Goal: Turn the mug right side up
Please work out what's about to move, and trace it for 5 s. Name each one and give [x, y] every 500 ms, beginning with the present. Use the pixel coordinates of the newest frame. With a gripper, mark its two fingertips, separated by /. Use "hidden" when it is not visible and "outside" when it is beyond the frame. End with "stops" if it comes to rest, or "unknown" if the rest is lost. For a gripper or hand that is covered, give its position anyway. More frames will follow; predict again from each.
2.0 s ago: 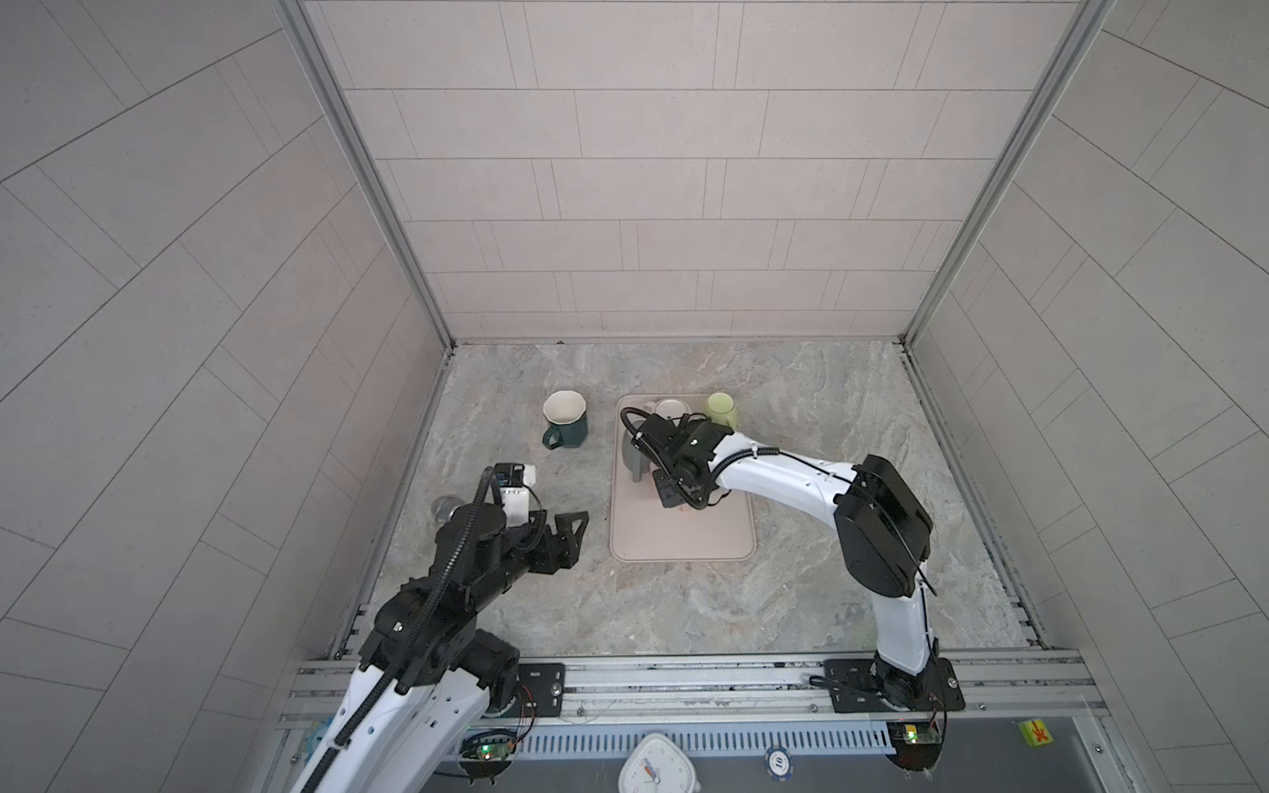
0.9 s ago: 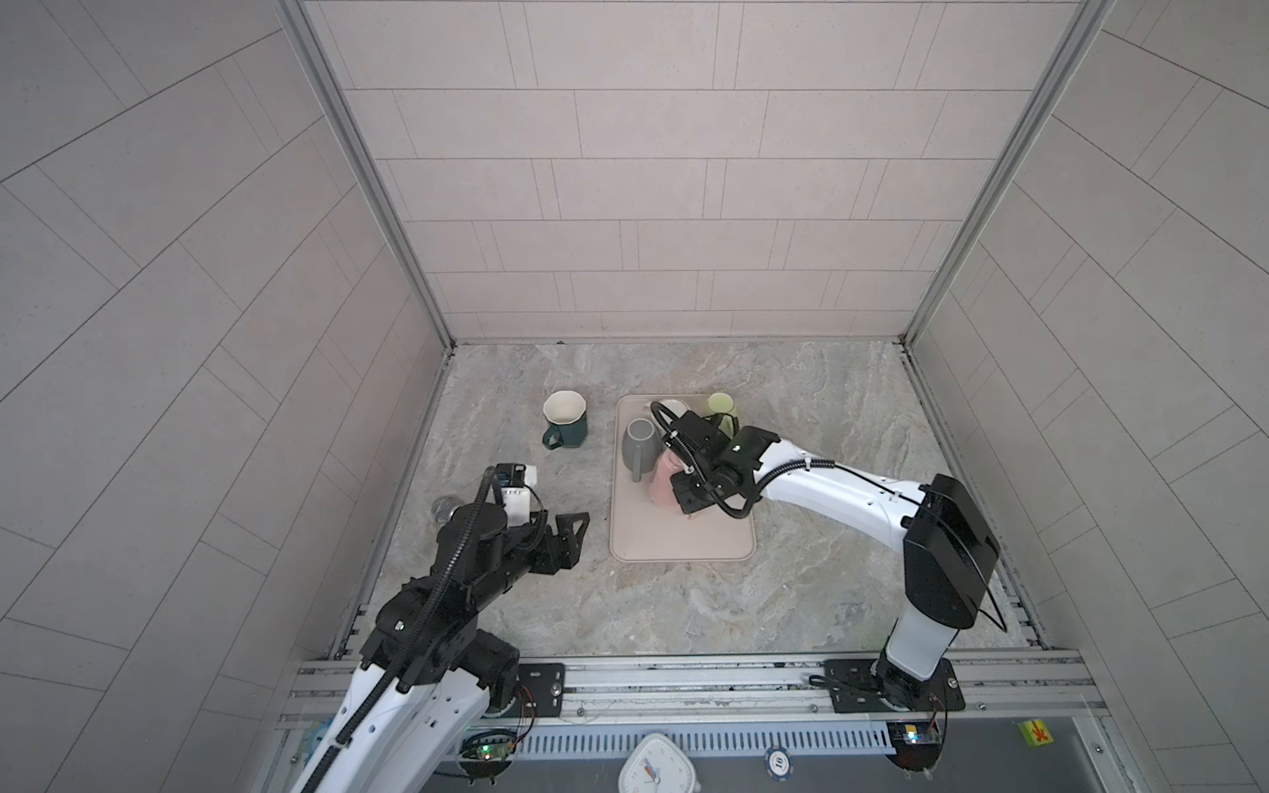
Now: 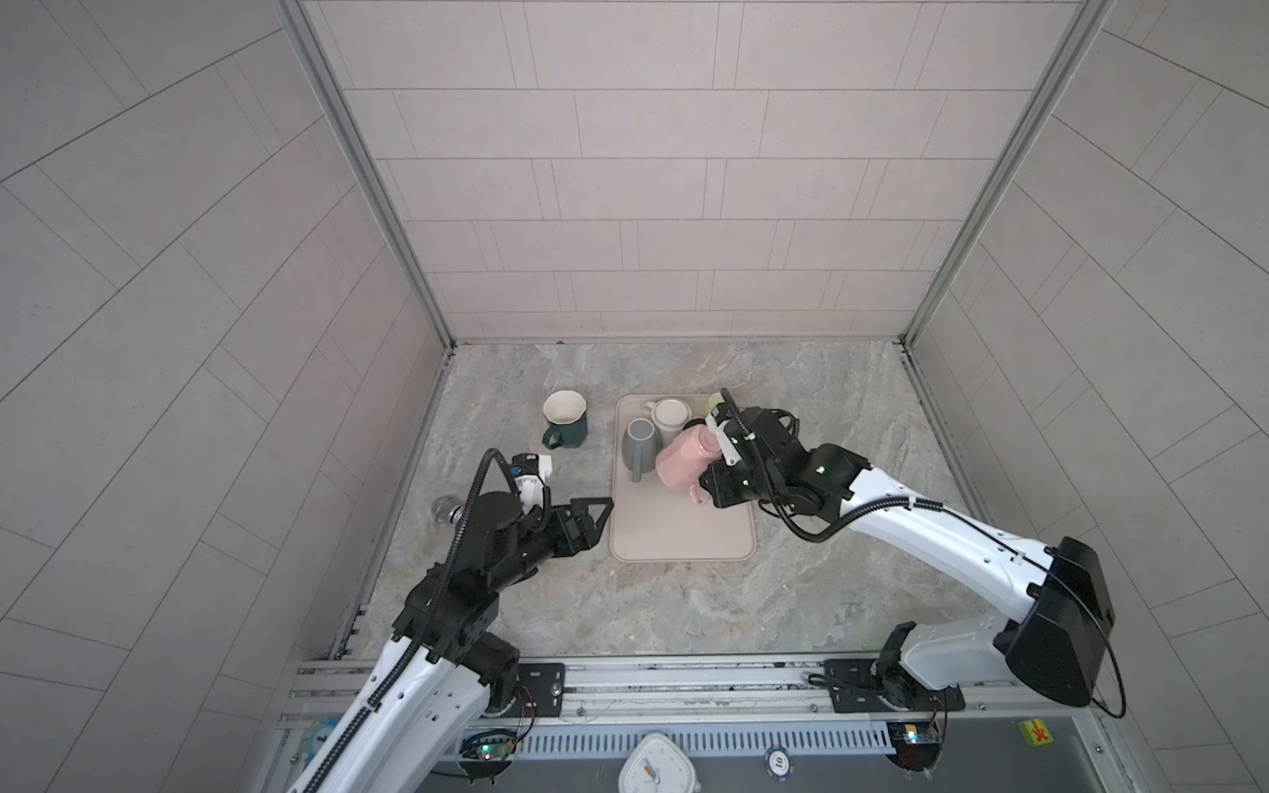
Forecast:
pink mug: [686, 458] [698, 448] [706, 441] [711, 435] [713, 434] [715, 431] [715, 429] [716, 427] stops
left gripper: [613, 500]/[607, 515] [634, 484]/[629, 498] [664, 485]/[657, 499] [683, 478]/[675, 492] [691, 476]/[683, 488] [695, 471]/[687, 483] [700, 465]/[693, 476] [706, 458]/[700, 468] [711, 453]/[705, 463] [716, 450]/[710, 458] [718, 446]/[714, 456]
right gripper: [700, 480]/[704, 486] [708, 470]/[710, 476] [713, 465]/[715, 471] [715, 459]/[717, 465] [717, 458]/[719, 464] [716, 455]/[718, 461] [716, 454]/[718, 460] stops

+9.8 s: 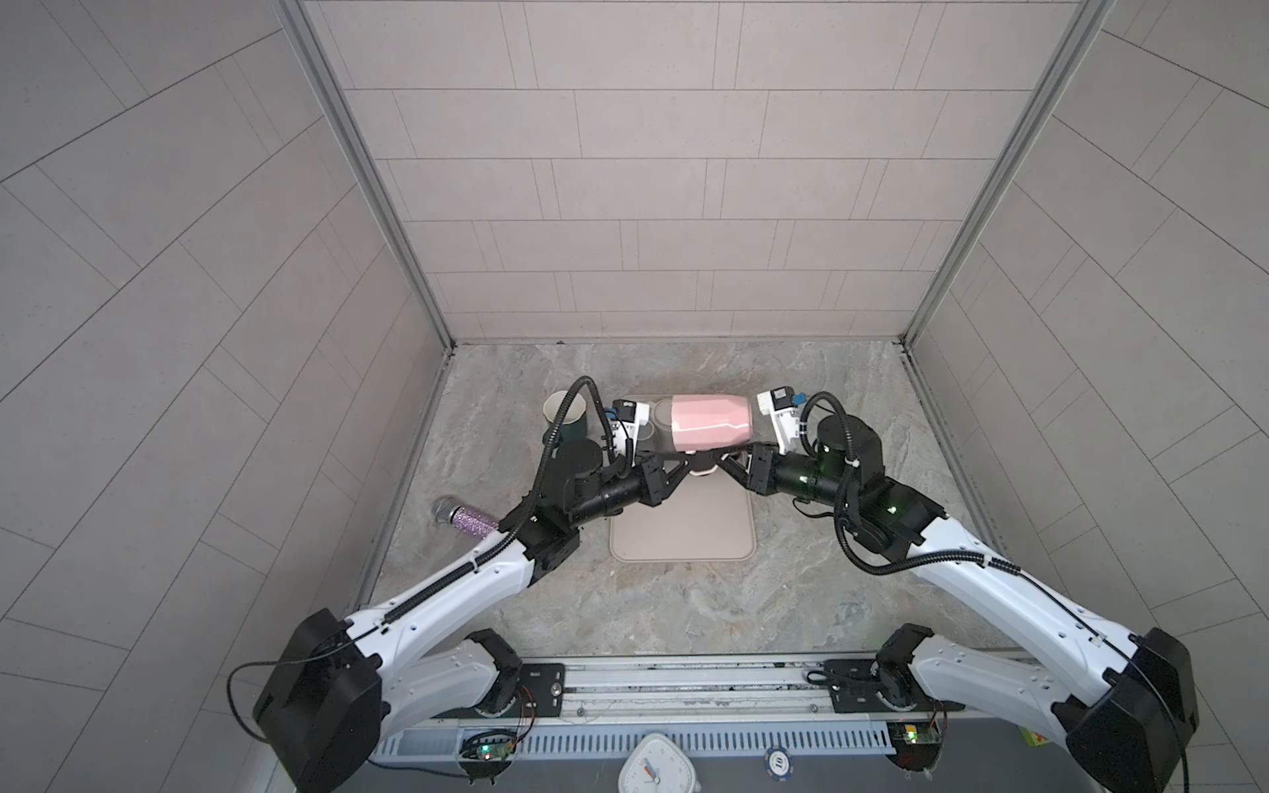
pink mug: [710, 424] [708, 425] [707, 426] [698, 435] [685, 446] [664, 455] [634, 469] [615, 482] [596, 480] [576, 475] hidden
left gripper: [708, 452]/[706, 458] [704, 454]/[703, 460] [701, 455]/[699, 461] [689, 464]/[687, 470] [673, 473]/[671, 479] [650, 478]/[648, 484] [621, 487]/[619, 493] [603, 496]/[601, 502] [588, 496]/[584, 501] [572, 493]/[566, 497] [561, 485]/[555, 488]
right gripper: [712, 450]/[718, 462] [710, 451]/[716, 463] [708, 452]/[714, 464] [709, 451]/[715, 462] [714, 449]/[720, 459] [728, 447]/[733, 458] [741, 454]/[745, 464] [750, 455]/[752, 465] [753, 458]/[755, 468] [756, 463]/[758, 472] [761, 473]/[763, 483]

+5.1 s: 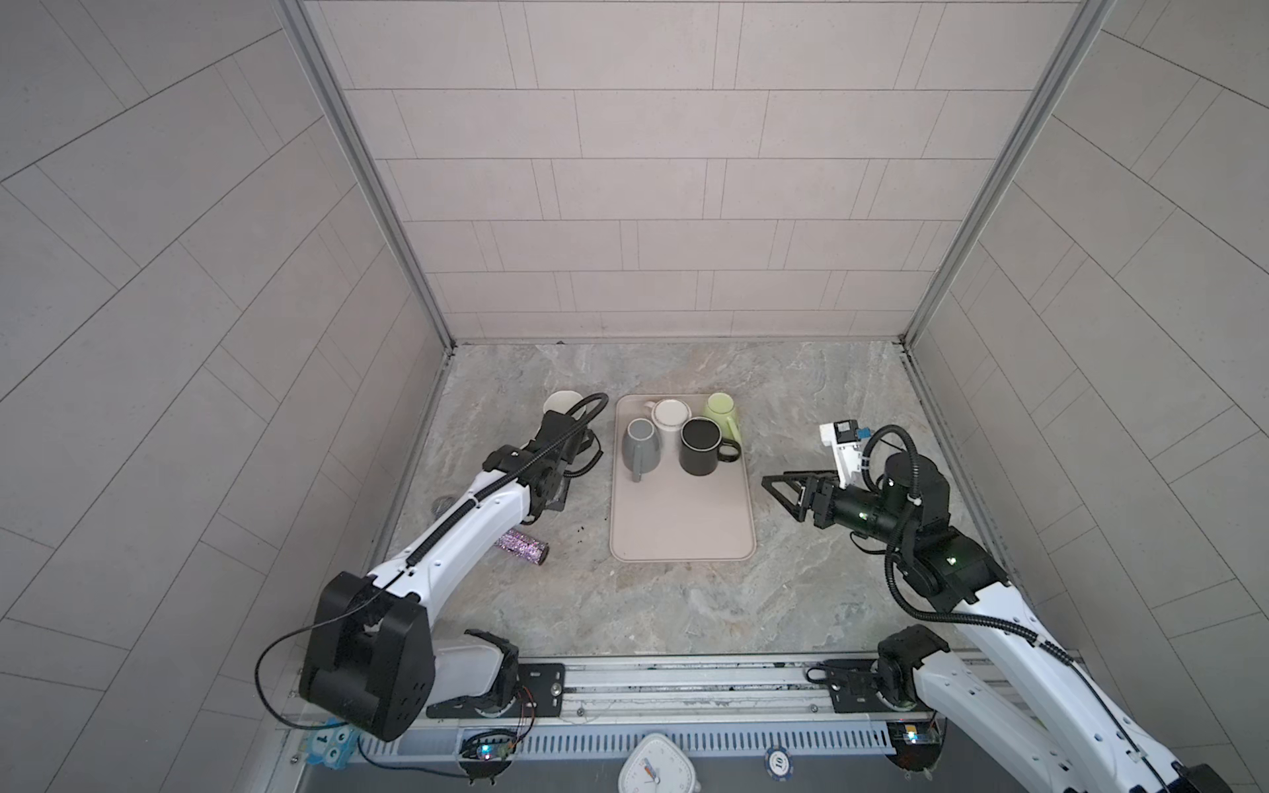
left gripper: [559, 484]/[553, 486] [555, 474]/[549, 474] [555, 475]/[549, 475] [554, 477]/[548, 476] [555, 479]/[546, 474] [558, 482]/[543, 473] [561, 486]/[539, 472] [570, 486]/[545, 476] [578, 487]/[550, 480] [587, 488]/[555, 484] [569, 492]/[546, 495]
right gripper: [761, 476]/[763, 486] [763, 482]/[765, 492] [763, 483]/[765, 492] [763, 484]/[765, 492] [763, 484]/[765, 492] [763, 484]/[765, 492] [763, 484]/[765, 492] [766, 485]/[769, 494] [769, 486]/[772, 496] [771, 488]/[775, 498] [705, 480]/[715, 491]

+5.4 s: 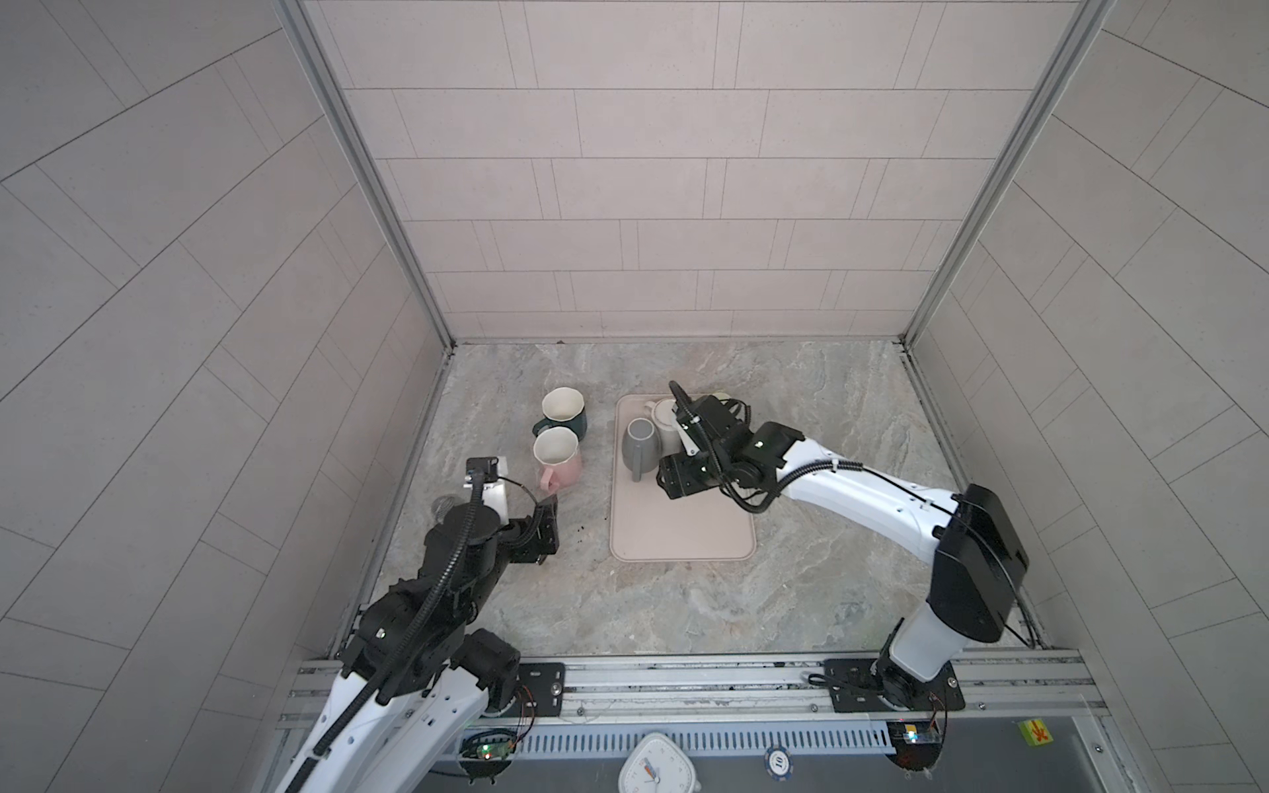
right gripper: [656, 474]/[670, 486] [638, 476]/[655, 486] [625, 470]/[646, 478] [622, 463]/[645, 470] [623, 460]/[645, 466] [628, 461]/[649, 466] [624, 469]/[646, 471] [624, 472]/[646, 474] [630, 472]/[650, 473] [630, 467]/[651, 468] [629, 460]/[650, 462]

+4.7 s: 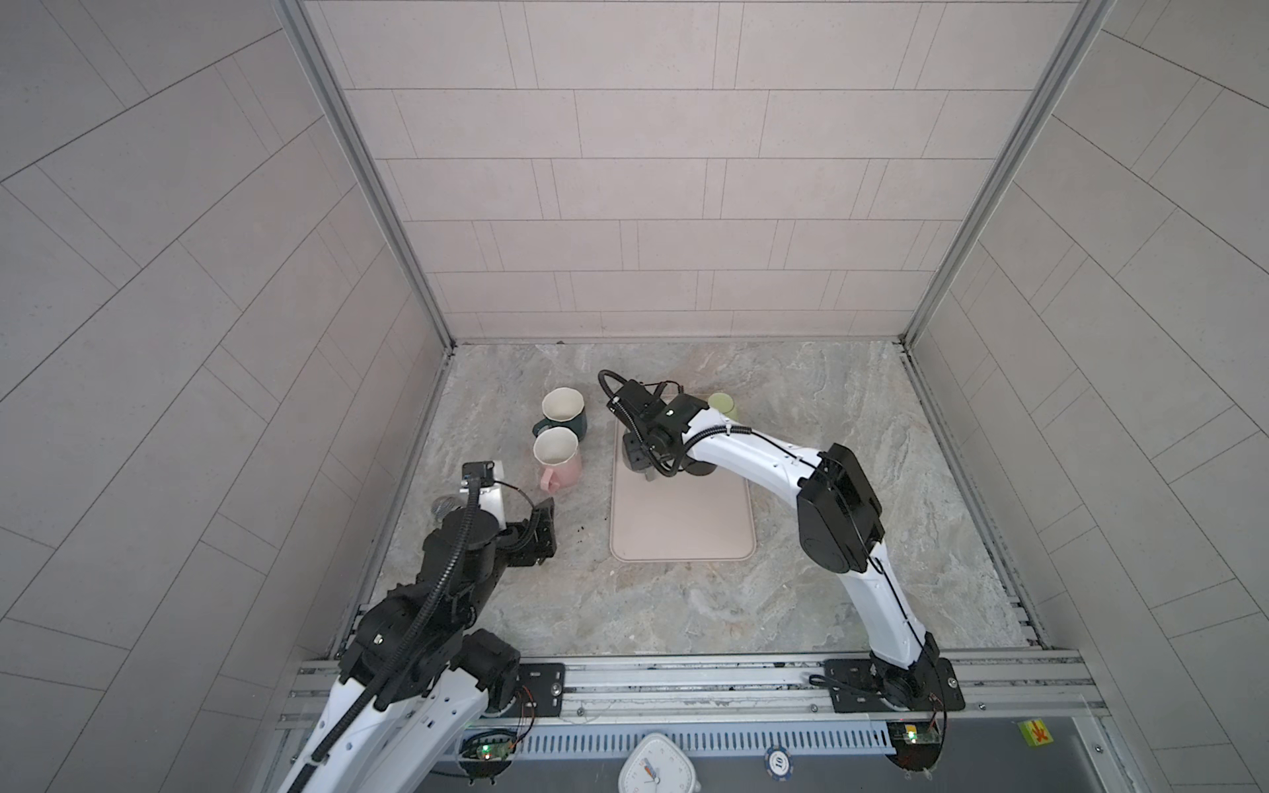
left gripper: [553, 498]/[537, 506] [553, 498]/[537, 506] [553, 498]/[537, 506] [553, 498]/[537, 506] [553, 498]/[537, 506] [553, 498]/[537, 506] [553, 498]/[537, 506] [553, 498]/[537, 506] [554, 498]/[538, 506] [556, 499]/[540, 507] [588, 492]/[572, 502]
right gripper: [629, 462]/[650, 464] [629, 461]/[650, 463] [629, 464]/[650, 465] [631, 466]/[649, 466] [632, 467]/[647, 467] [633, 470]/[645, 470] [634, 470]/[642, 470] [635, 470]/[641, 470] [639, 468]/[644, 469] [648, 461]/[653, 464] [661, 450]/[665, 455]

